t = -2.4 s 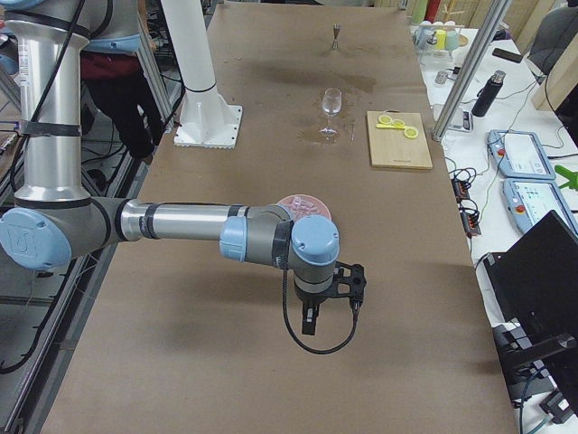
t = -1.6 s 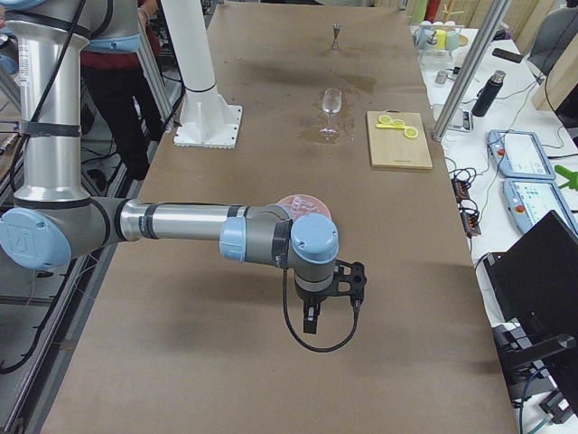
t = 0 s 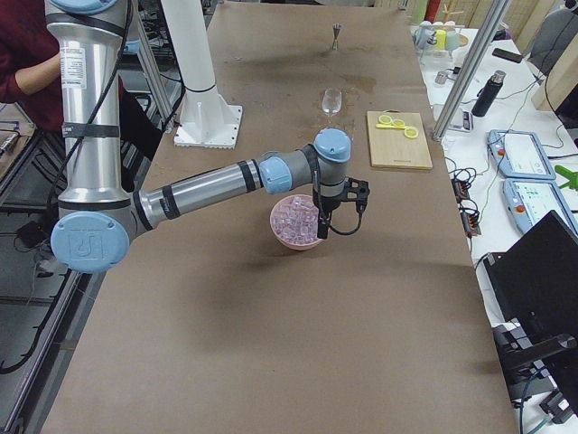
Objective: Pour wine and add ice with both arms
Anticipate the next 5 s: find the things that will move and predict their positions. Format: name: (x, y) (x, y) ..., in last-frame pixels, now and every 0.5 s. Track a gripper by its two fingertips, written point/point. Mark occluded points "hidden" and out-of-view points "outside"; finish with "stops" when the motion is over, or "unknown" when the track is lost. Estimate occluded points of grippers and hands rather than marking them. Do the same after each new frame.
robot's left gripper: outside (327, 6)/(324, 12) (327, 15)/(324, 22) (326, 21)/(323, 27) (326, 26)/(323, 32) (330, 25)/(327, 32) (331, 31)/(328, 38) (335, 37)/(332, 44) stops
robot's right gripper: (326, 214)/(323, 239) (322, 204)/(319, 226) (317, 208)/(314, 227) (313, 211)/(310, 230) (309, 213)/(306, 230) (308, 219)/(304, 235) (309, 223)/(306, 238) (307, 223)/(303, 237) (303, 225)/(300, 237) stops

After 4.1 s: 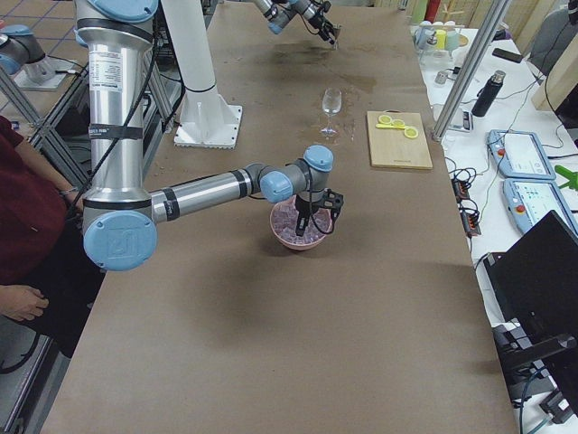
clear ice cube: (301, 236) (301, 236) (301, 236) (302, 234) (305, 228) (308, 223) (311, 217) (312, 211) (312, 207) stops
robot's right gripper: (302, 226)/(299, 237) (301, 227)/(298, 237) (302, 228)/(299, 237) (303, 229)/(301, 237) (304, 228)/(303, 234) (309, 219)/(308, 225) (312, 211)/(311, 217) (313, 202)/(312, 208) (313, 200)/(312, 206) stops

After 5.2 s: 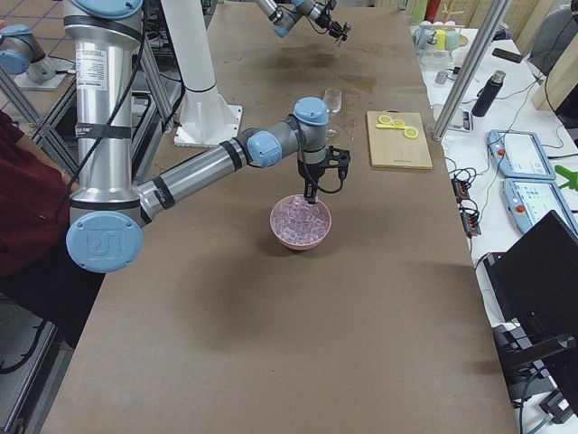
steel jigger: (343, 34) (352, 35) (358, 41) (364, 47) (362, 53) (356, 58) (352, 61) hidden hidden hidden hidden
clear ice cube: (312, 203) (312, 201) (313, 199) (315, 197) (319, 190) (326, 179) (333, 168) (341, 156) (342, 144) (339, 131) (338, 120)
robot's left gripper: (346, 39)/(345, 40) (358, 39)/(357, 41) (368, 39)/(367, 40) (371, 49)/(370, 50) (366, 58)/(364, 60) (361, 65)/(358, 68) (356, 71)/(353, 74) (354, 73)/(351, 77) (353, 74)/(350, 78) (347, 79)/(344, 83) (345, 81)/(342, 85)
robot's right gripper: (313, 197)/(312, 204) (312, 195)/(311, 201) (313, 192)/(312, 199) (315, 192)/(313, 198) (319, 187)/(317, 194) (326, 174)/(326, 181) (332, 163)/(331, 169) (341, 151)/(340, 157) (346, 138)/(345, 144) (340, 124)/(339, 130) (338, 114)/(337, 119)

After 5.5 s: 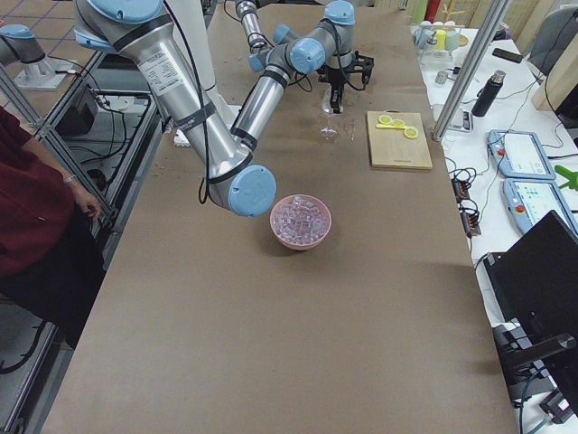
steel jigger: hidden hidden hidden (328, 75) (333, 68) (339, 60) hidden hidden hidden hidden hidden
clear ice cube: (337, 112) (338, 108) (339, 106) (340, 104) (346, 98) (352, 92) (349, 88) (342, 86) (340, 86) (340, 85) (338, 91)
robot's left gripper: (346, 78)/(343, 82) (347, 76)/(345, 80) (346, 75)/(344, 79) (335, 72)/(333, 76) (337, 68)/(334, 73) (348, 56)/(346, 60) (354, 43)/(352, 47) (357, 35)/(356, 37) (356, 24)/(355, 26) (354, 23)/(353, 25) (351, 26)/(350, 28)
robot's right gripper: (338, 109)/(336, 114) (338, 105)/(336, 110) (339, 103)/(338, 108) (342, 100)/(341, 106) (347, 96)/(345, 101) (352, 89)/(351, 94) (348, 85)/(347, 89) (341, 85)/(340, 89) stops

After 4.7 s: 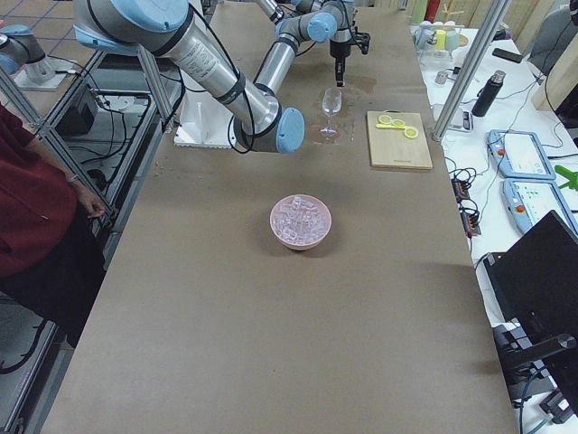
clear ice cube: (340, 86) (337, 93) (334, 100) (332, 107) stops
robot's left gripper: (353, 24)/(352, 26) (350, 27)/(350, 29) (349, 31)/(348, 33) (348, 36)/(347, 38) (346, 38)/(346, 41) (345, 40)/(345, 43) stops
robot's right gripper: (340, 84)/(339, 88) (339, 84)/(338, 90) (344, 79)/(343, 90) (356, 86)/(356, 103) (360, 126)/(364, 147) (354, 184)/(362, 208) (352, 239)/(359, 268) (343, 265)/(347, 297) (342, 273)/(345, 305) stops

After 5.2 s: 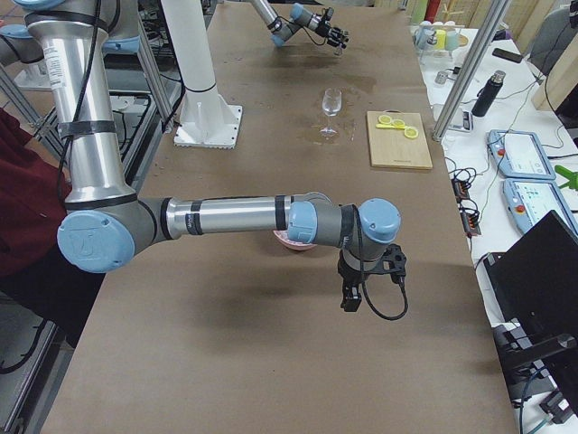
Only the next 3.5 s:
robot's left gripper: (347, 42)/(344, 47) (345, 38)/(342, 47) (337, 35)/(333, 44) (326, 27)/(322, 37) (329, 18)/(326, 26) (340, 2)/(339, 9) outside/(346, 1) outside

